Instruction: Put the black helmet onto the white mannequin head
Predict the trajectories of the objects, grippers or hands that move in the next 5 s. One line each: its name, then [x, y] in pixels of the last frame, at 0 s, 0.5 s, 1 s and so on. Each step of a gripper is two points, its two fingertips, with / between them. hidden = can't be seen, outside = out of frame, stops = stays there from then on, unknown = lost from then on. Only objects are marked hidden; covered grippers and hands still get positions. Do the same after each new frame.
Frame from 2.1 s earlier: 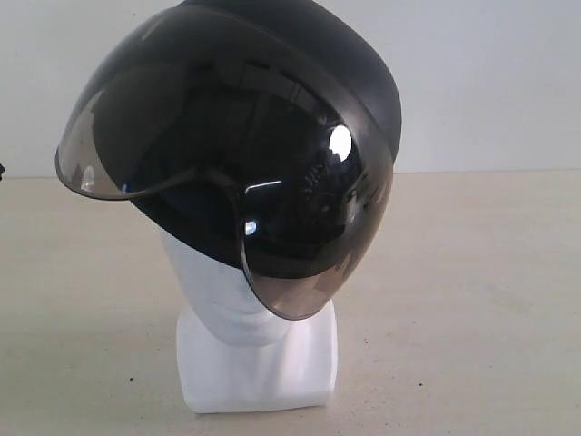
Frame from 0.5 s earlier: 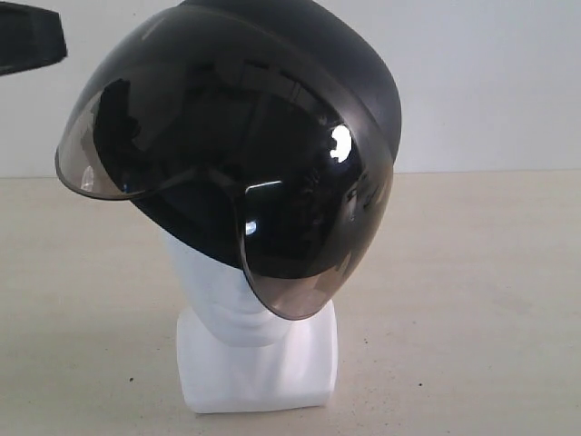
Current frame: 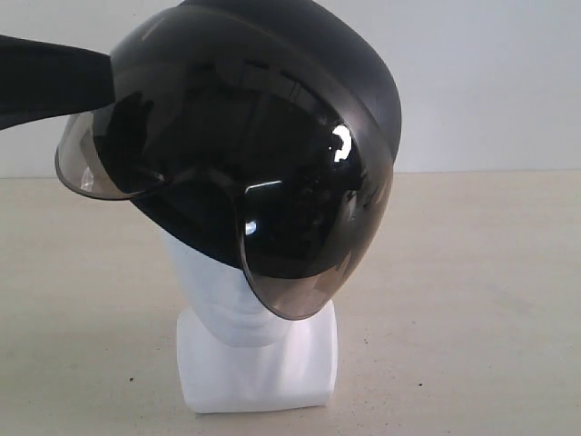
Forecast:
left gripper: [114, 93]/[112, 67] [79, 59]/[75, 33] outside outside outside outside outside outside outside outside [154, 24]/[158, 11]
right gripper: outside outside outside outside outside outside [495, 190]/[497, 173] [456, 195]/[459, 180] [433, 182]/[436, 168] [417, 165]/[419, 150] [400, 147]/[402, 133]

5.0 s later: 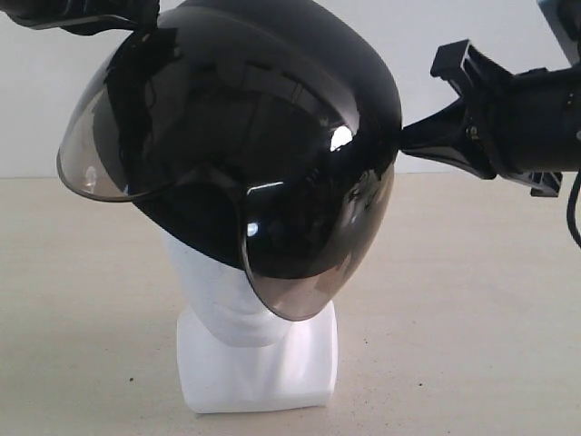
black helmet with tinted visor: [240, 149] [247, 147] [251, 145] [252, 142] [254, 139] [254, 141] [252, 158] [253, 156] [251, 152] [245, 148] [231, 150]
left gripper: [154, 24]/[158, 11] [148, 38]/[153, 20] [146, 46]/[151, 29] [145, 50]/[150, 35] [136, 65]/[141, 49] [129, 80]/[136, 64] [127, 100]/[134, 85] [123, 111]/[130, 95] [105, 133]/[111, 117] [88, 143]/[95, 127] [70, 90]/[78, 73]
right gripper: [400, 147]/[402, 133] [396, 123]/[398, 108] [388, 181]/[390, 166] [371, 165]/[372, 150] [382, 100]/[385, 85] [308, 40]/[314, 20] [245, 65]/[253, 41] [252, 56]/[259, 33] [253, 60]/[259, 35] [259, 59]/[265, 35] [302, 72]/[307, 48]

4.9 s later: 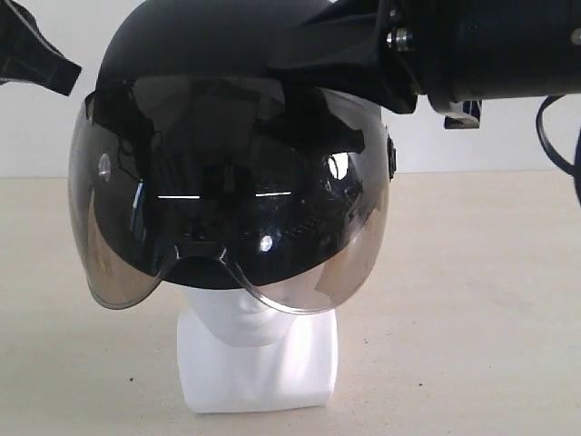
right gripper: [268, 69]/[274, 45] [441, 82]/[439, 58] [385, 54]/[381, 29] [370, 94]/[364, 70] [352, 48]/[348, 22] [337, 64]/[331, 40] [294, 73]/[291, 47] [296, 101]/[292, 73] [252, 55]/[246, 27] [217, 46]/[210, 16] [202, 78]/[195, 49]

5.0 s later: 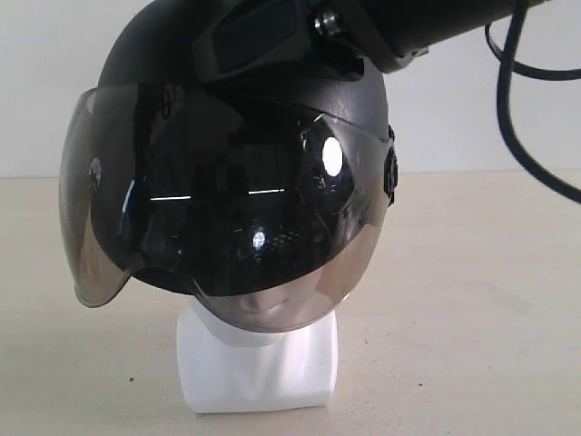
black helmet with tinted visor: [229, 154] [230, 157] [229, 158] [229, 158] [231, 161] [232, 164] stops
right gripper: [202, 78]/[195, 49] [206, 90]/[199, 62] [198, 104]/[190, 73] [177, 74]/[170, 46] [180, 105]/[173, 77] [191, 153]/[183, 126] [198, 184]/[190, 158] [206, 220]/[197, 193] [238, 251]/[228, 224] [290, 205]/[283, 181] [343, 160]/[338, 137]

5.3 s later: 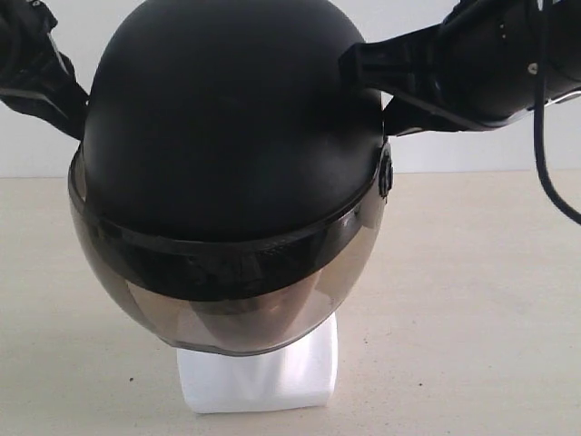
left gripper: [92, 138]/[100, 120] [76, 160]/[84, 141] [36, 141]/[46, 124] outside outside outside outside outside outside outside outside
right gripper: [374, 133]/[371, 111] [357, 118]/[355, 98] [378, 86]/[376, 66] outside outside outside outside outside outside outside outside

